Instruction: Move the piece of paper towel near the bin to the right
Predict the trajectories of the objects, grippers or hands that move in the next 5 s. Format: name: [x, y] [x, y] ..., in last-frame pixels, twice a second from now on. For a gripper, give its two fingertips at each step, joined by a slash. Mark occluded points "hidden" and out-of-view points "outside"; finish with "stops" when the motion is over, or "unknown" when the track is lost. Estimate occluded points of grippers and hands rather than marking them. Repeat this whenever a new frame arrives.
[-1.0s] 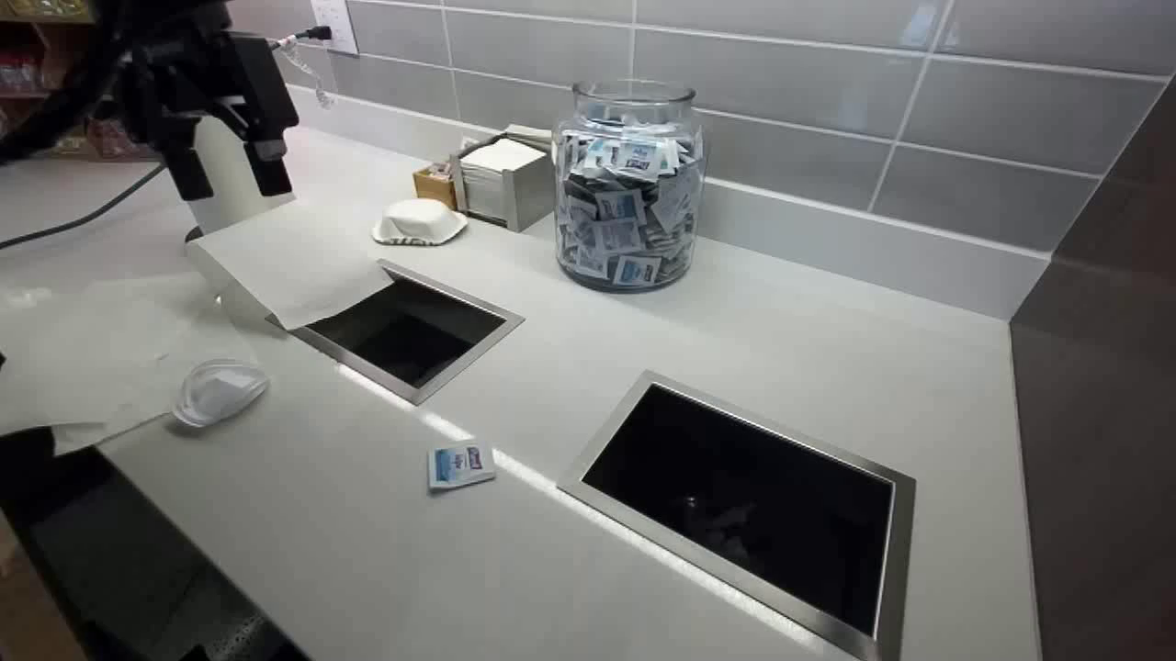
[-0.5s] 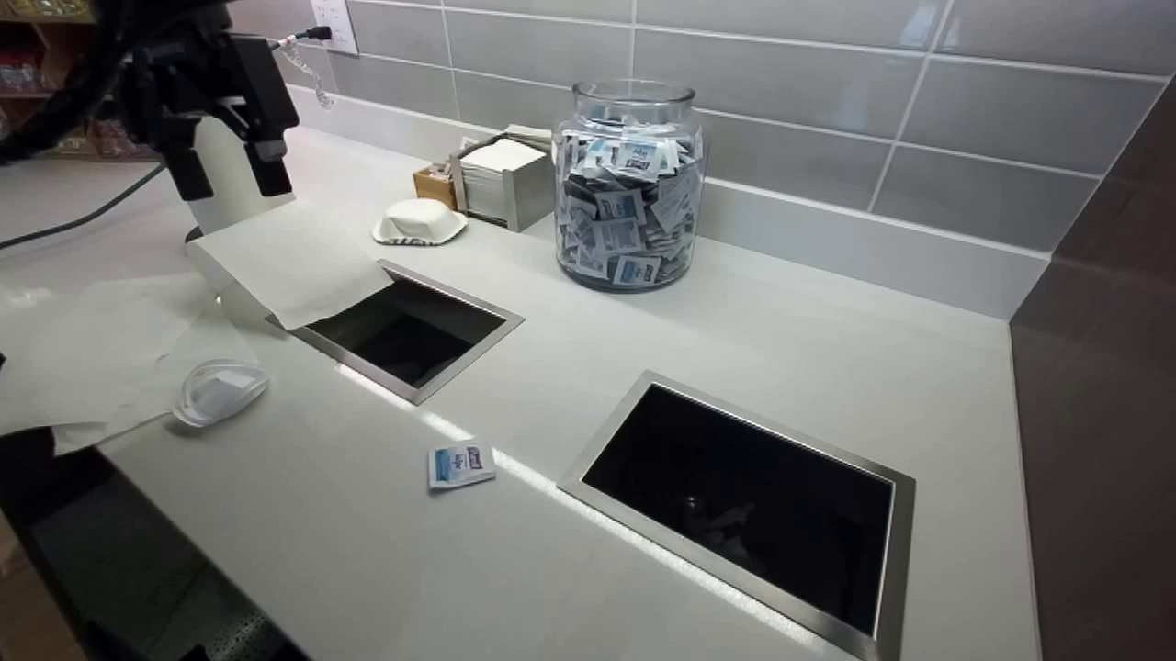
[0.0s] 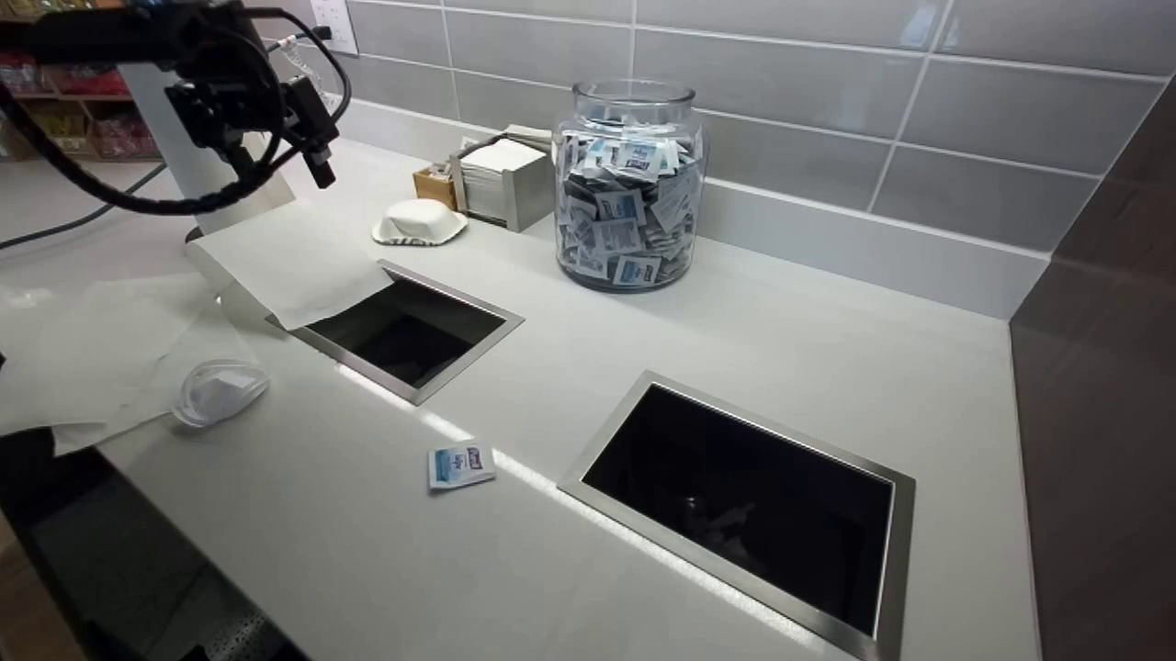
white paper towel sheet: [294, 261] [294, 261] [294, 261] [305, 269] [315, 276] [330, 286] [344, 298] [349, 304] [360, 308] [337, 291] [325, 274]
gripper: [326, 185]/[258, 185] [300, 208]/[232, 196] [292, 236]/[226, 219] [301, 255]/[267, 248] [308, 272]/[307, 272] [320, 279]/[320, 278] [330, 286]/[329, 286] [341, 311]/[340, 311] [355, 312]/[354, 312] [344, 267]/[343, 267] [336, 242]/[335, 242]

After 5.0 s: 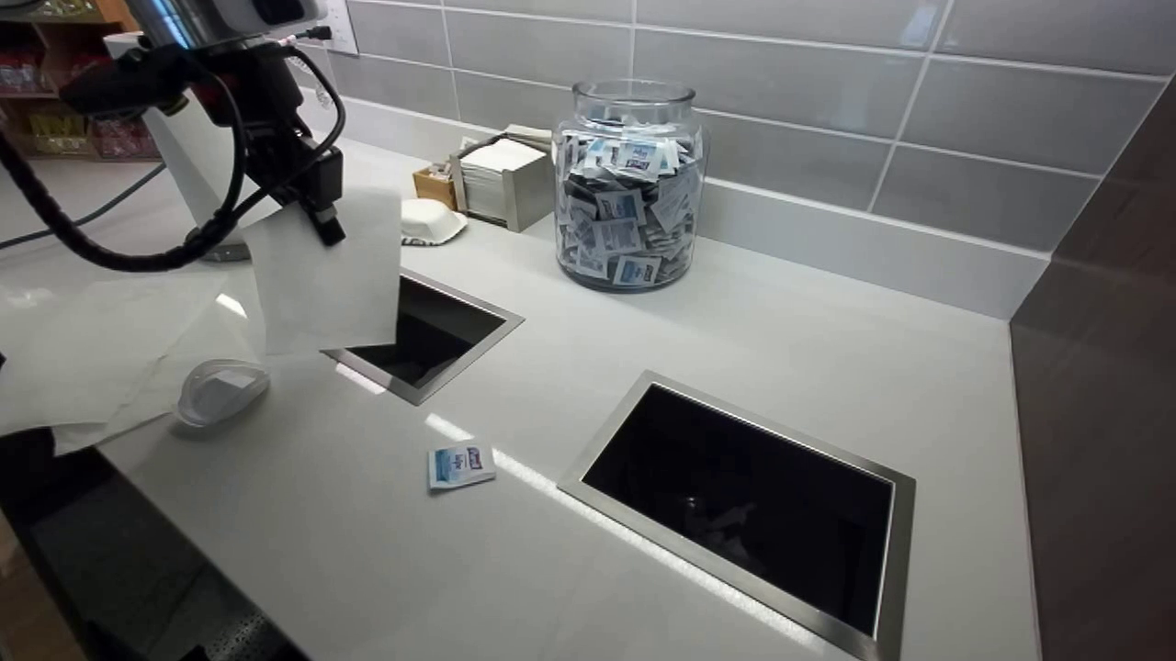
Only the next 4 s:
white paper towel sheet: [325, 274] [349, 278] [432, 286] [493, 311] [515, 326] [528, 339] [540, 353] [528, 359] [516, 365]
gripper: [336, 242]/[335, 242] [361, 243]/[360, 243] [437, 248]/[436, 248] [499, 279]/[498, 279] [539, 305]/[537, 305] [559, 322]/[536, 321] [575, 324]/[517, 321] [573, 316]/[511, 310] [565, 287]/[505, 274]

